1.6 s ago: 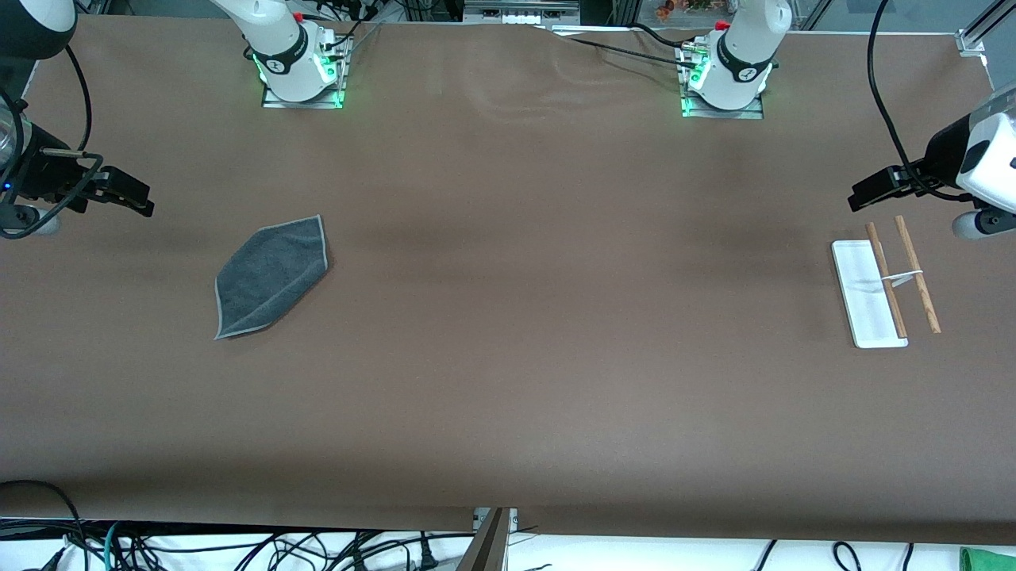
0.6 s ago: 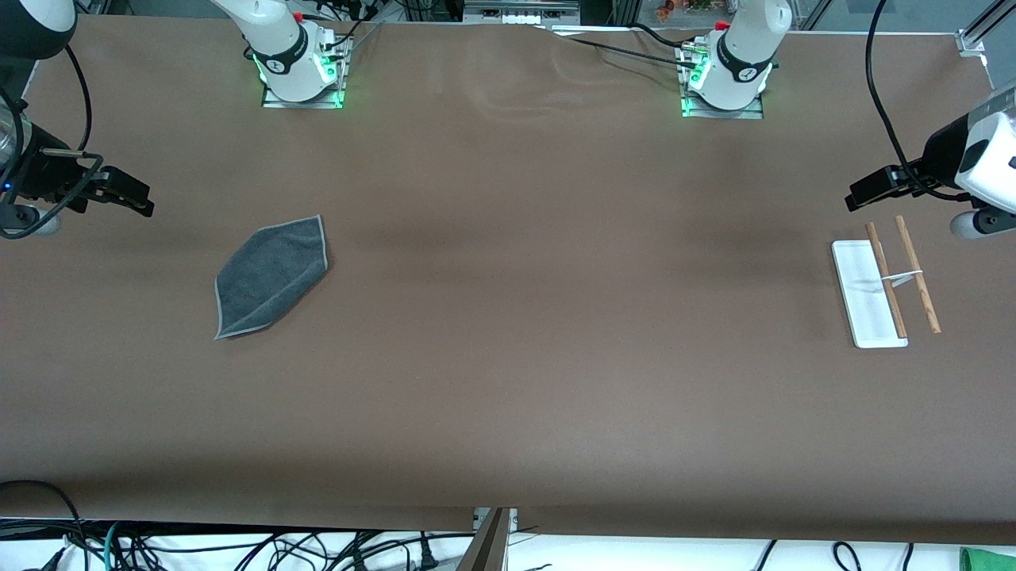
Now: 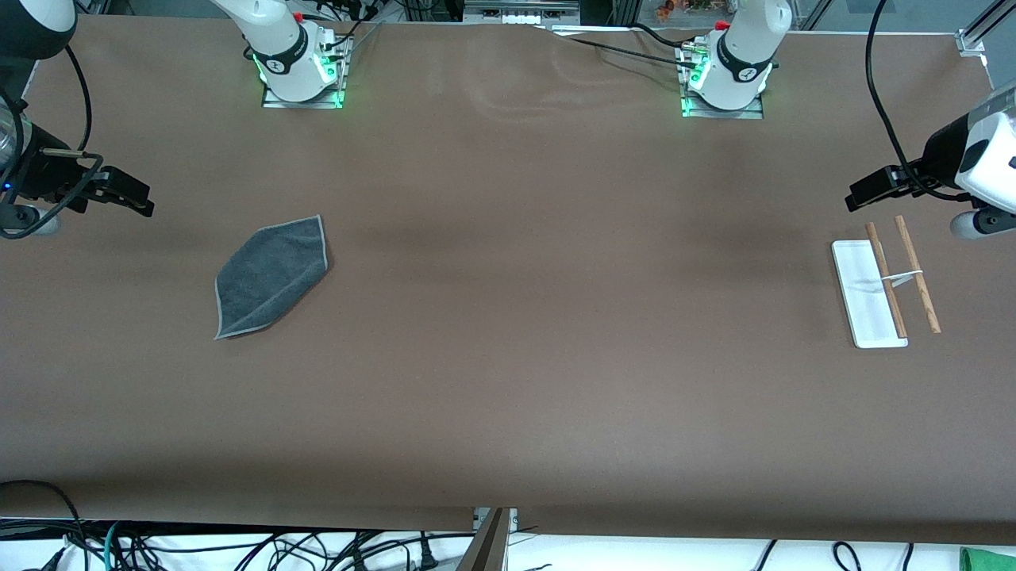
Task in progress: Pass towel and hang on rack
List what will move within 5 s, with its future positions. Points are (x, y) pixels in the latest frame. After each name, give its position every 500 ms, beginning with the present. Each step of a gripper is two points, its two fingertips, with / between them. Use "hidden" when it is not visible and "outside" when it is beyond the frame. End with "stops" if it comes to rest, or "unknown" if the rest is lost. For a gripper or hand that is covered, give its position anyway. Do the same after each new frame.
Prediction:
robot's left gripper: (849, 204)/(907, 191) (849, 204)/(906, 191) (849, 204)/(906, 191) (849, 204)/(906, 191) (847, 204)/(904, 191) (825, 204)/(883, 194) stops
robot's right gripper: (86, 207)/(147, 211) (86, 207)/(147, 211) (87, 207)/(147, 211) (104, 208)/(163, 210) (128, 218)/(186, 215) (140, 252)/(190, 227) (162, 287)/(200, 251) (168, 324)/(194, 284) (173, 355)/(194, 312) (189, 364)/(206, 322) (206, 360)/(221, 320)

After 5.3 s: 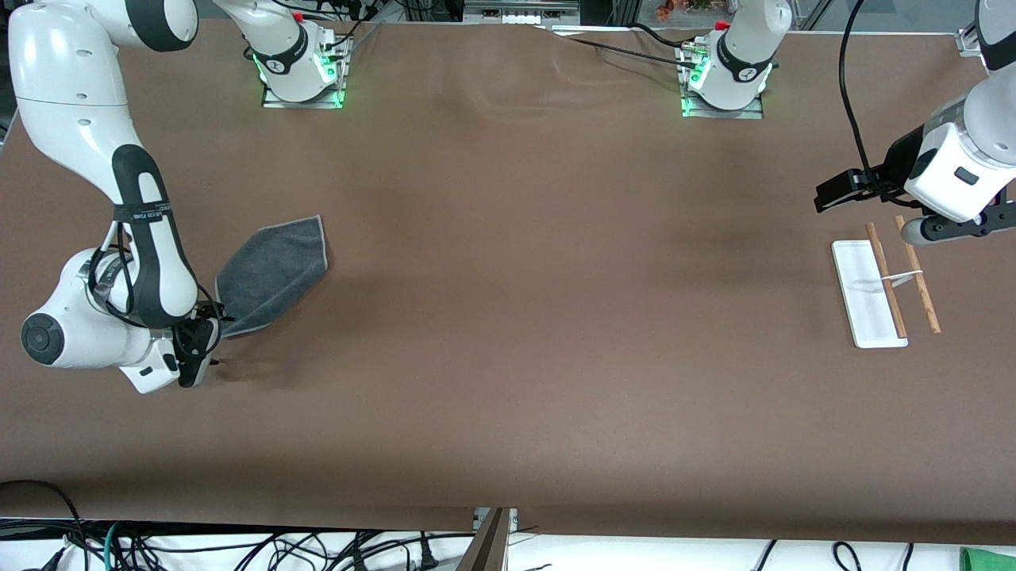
gray towel with red underside: (270, 276) (270, 276) (270, 276) (270, 276) (272, 274) (278, 270) (301, 271) (366, 276) (424, 269) (467, 239) (501, 209)
robot's left gripper: (819, 205)/(877, 195) (818, 205)/(876, 195) (809, 203)/(867, 194) (801, 204)/(860, 196) (802, 203)/(861, 195) (802, 202)/(860, 194) (803, 202)/(861, 194) (800, 201)/(853, 194) (748, 198)/(800, 198) (691, 204)/(731, 216) (647, 205)/(666, 234)
robot's right gripper: (213, 359)/(227, 319) (217, 351)/(227, 326) (221, 343)/(226, 329) (227, 328)/(227, 327) (228, 319)/(228, 318) (233, 302)/(233, 301) (256, 278)/(256, 277) (325, 248)/(325, 247) (390, 217)/(390, 216) (442, 183)/(443, 183) (498, 143)/(499, 142)

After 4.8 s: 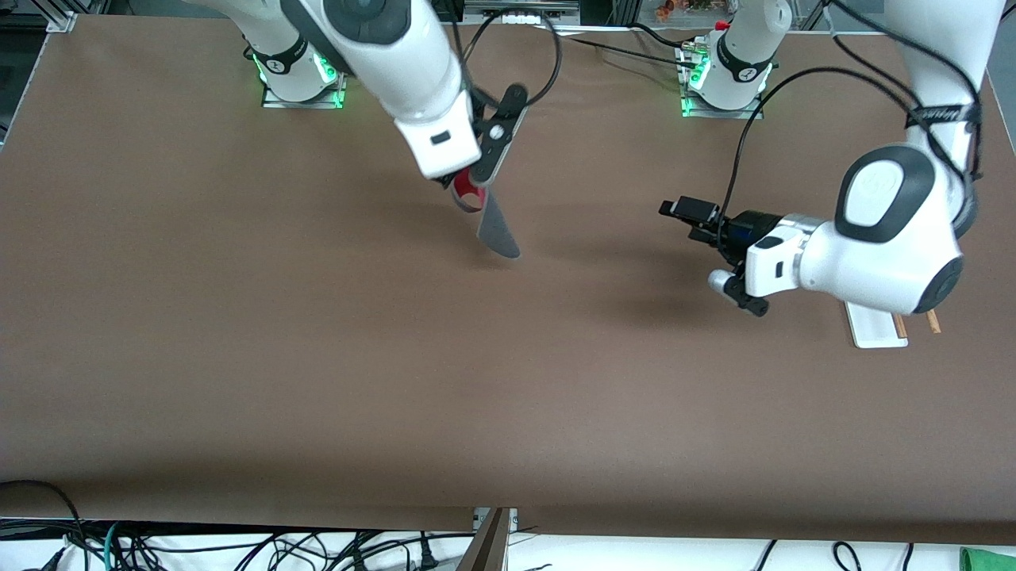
gray towel with red underside: (489, 217) (518, 198) (546, 179) (562, 170) (572, 165) (575, 161) (572, 159) (568, 172) (563, 209) (592, 227) (637, 243)
robot's left gripper: (663, 206)/(690, 229) (626, 199)/(631, 237) (610, 194)/(592, 236) (600, 199)/(576, 236) (593, 203)/(568, 236) (591, 195)/(563, 221) (581, 195)/(564, 210) (570, 197)/(568, 199) (572, 200)/(572, 201) (601, 208)/(600, 209) (649, 218)/(649, 219)
robot's right gripper: (470, 161)/(470, 160) (527, 129)/(527, 128) (553, 117)/(553, 116) (566, 113)/(567, 112) (579, 103)/(579, 102) (580, 98)/(580, 97) (580, 95)/(581, 94) (580, 95)/(581, 94) (569, 105)/(592, 72) (556, 96)/(593, 41) (528, 110)/(571, 56)

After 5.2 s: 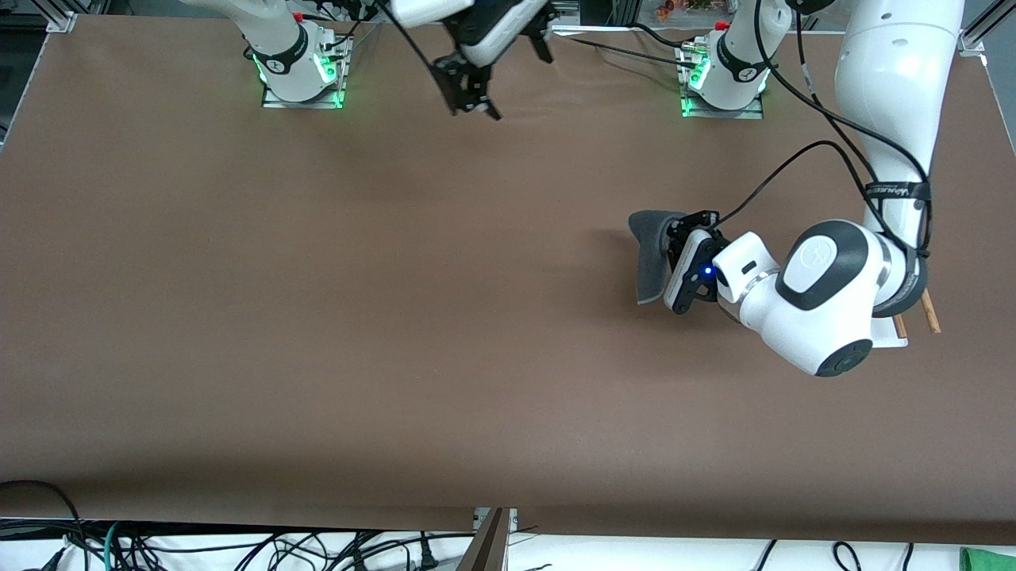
gray towel with red underside: (652, 249) (695, 280) (718, 299) (799, 298) (895, 292) (922, 273) (915, 274) (897, 278) stops
robot's left gripper: (664, 223)/(663, 223) (724, 245)/(724, 246) (771, 271)/(771, 272) (861, 277)/(861, 278) (972, 262)/(973, 263) outside outside outside (1009, 244)/outside (914, 258)/(952, 305) (793, 256)/(840, 295)
robot's right gripper: (499, 115)/(546, 63) (403, 172)/(464, 129) (332, 229)/(395, 199) (284, 267)/(344, 248) (221, 271)/(275, 265) (142, 243)/(197, 245) (73, 198)/(129, 203) (75, 195)/(134, 200) (78, 201)/(136, 205) stops

